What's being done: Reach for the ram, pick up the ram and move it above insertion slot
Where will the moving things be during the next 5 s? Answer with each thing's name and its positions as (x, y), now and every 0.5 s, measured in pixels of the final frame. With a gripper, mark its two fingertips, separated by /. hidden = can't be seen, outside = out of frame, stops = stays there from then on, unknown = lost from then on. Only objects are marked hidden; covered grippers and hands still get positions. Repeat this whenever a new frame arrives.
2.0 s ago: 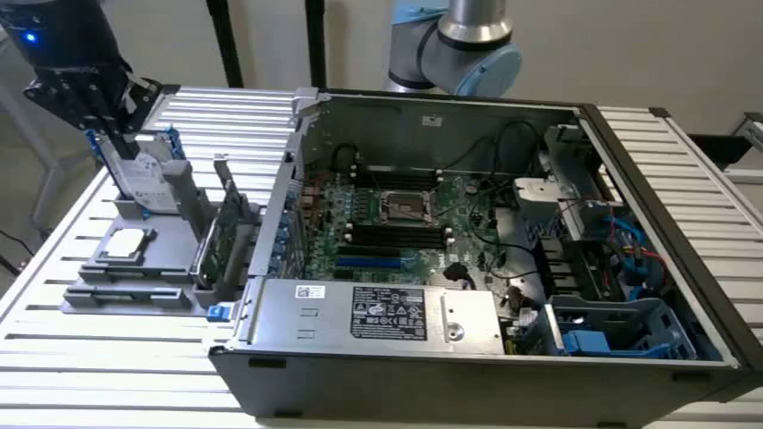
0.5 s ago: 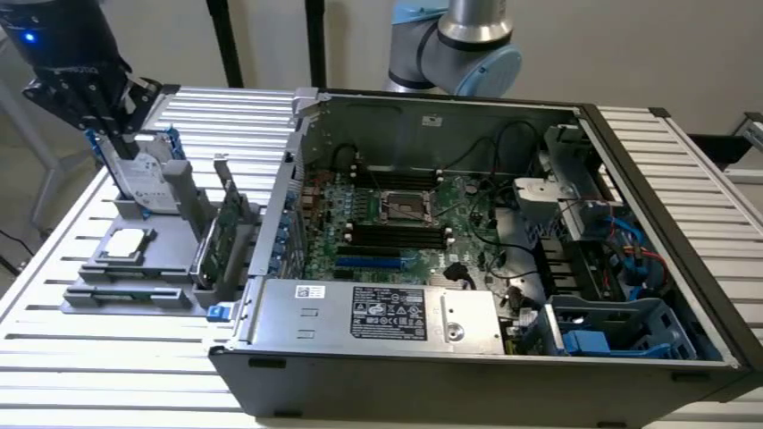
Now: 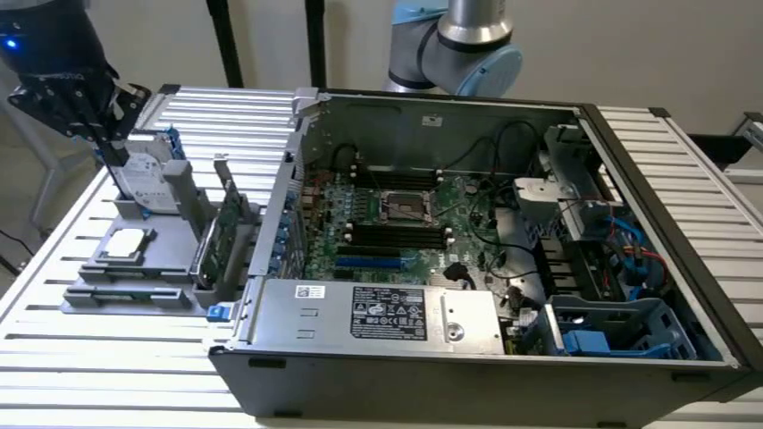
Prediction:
gripper: (124, 162)/(123, 162) (113, 175)/(112, 175) (103, 188)/(103, 188) (97, 198)/(96, 198) (93, 204)/(92, 204) (87, 212)/(86, 212) (85, 215)/(83, 215) (94, 216)/(73, 215) (101, 215)/(66, 215) stops

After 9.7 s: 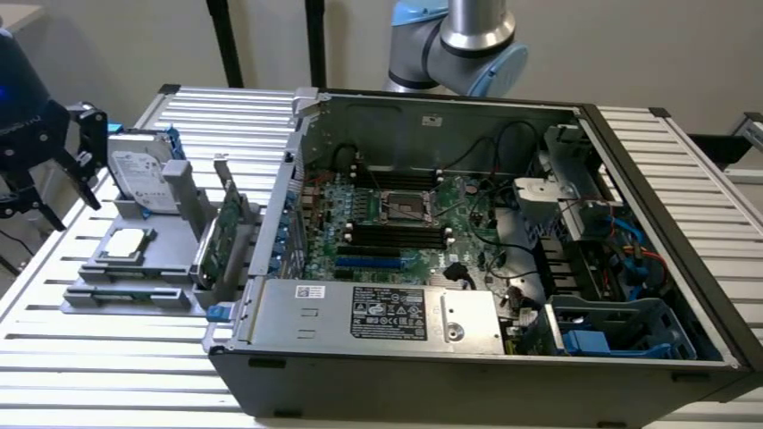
gripper: (94, 208)/(61, 228) (93, 208)/(62, 229) (92, 209)/(64, 231) (92, 211)/(66, 234) (92, 214)/(69, 237) (94, 217)/(73, 241) (97, 222)/(78, 246) (100, 228)/(83, 252) (105, 233)/(89, 257) (110, 239)/(95, 262) (114, 244)/(99, 267)

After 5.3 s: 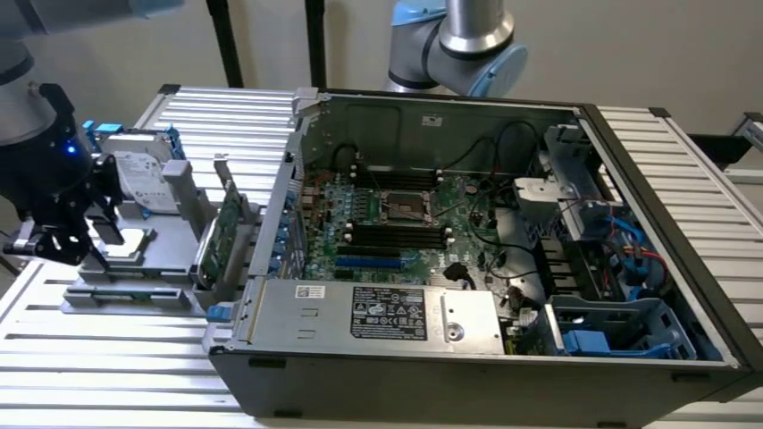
gripper: (116, 247)/(101, 270) (119, 252)/(105, 275) (122, 256)/(108, 280) (125, 261)/(112, 284) (128, 266)/(115, 289) (131, 270)/(118, 293) (133, 274)/(120, 297) (135, 278)/(123, 301) (138, 282)/(126, 305) stops

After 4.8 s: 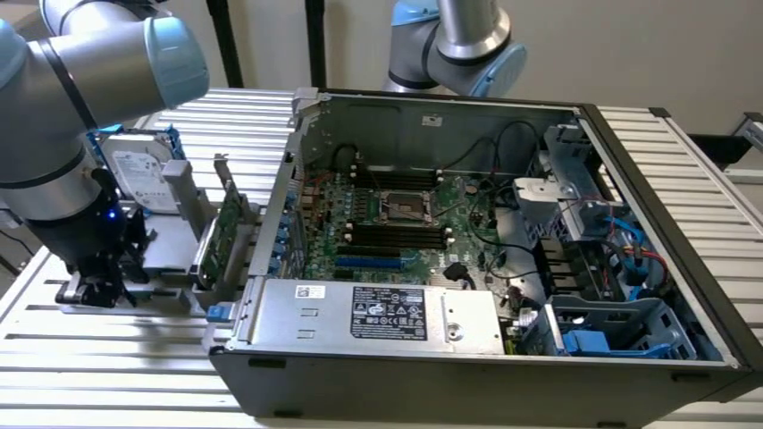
green RAM stick: (124, 294) (124, 294) (125, 293) (125, 292) (125, 291) (125, 291) (125, 291) (124, 289) (122, 286) (120, 279) (118, 272)
gripper: (140, 287)/(129, 309) (138, 292)/(132, 305) (136, 297)/(134, 300) (136, 297)/(134, 300) (136, 297)/(134, 300) (135, 296)/(134, 300) (135, 296)/(134, 300) (135, 296)/(134, 299) (133, 293)/(132, 297) (131, 289)/(129, 292) (125, 281)/(124, 284)

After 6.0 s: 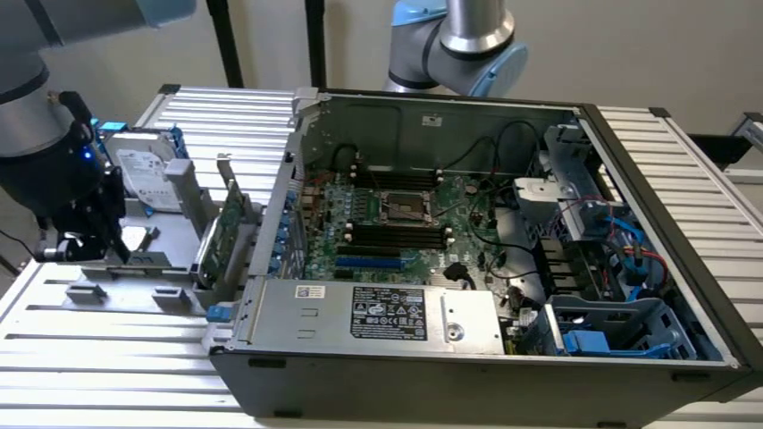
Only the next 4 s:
green RAM stick: (113, 259) (113, 250) (116, 239) (120, 226) (130, 211) (138, 198) (158, 188) (179, 181) (202, 178)
gripper: (121, 263)/(119, 266) (123, 253)/(122, 257) (124, 242)/(123, 246) (132, 229)/(131, 233) (142, 214)/(141, 218) (154, 199)/(153, 202) (173, 188)/(172, 191) (196, 182)/(195, 185) (219, 178)/(219, 182)

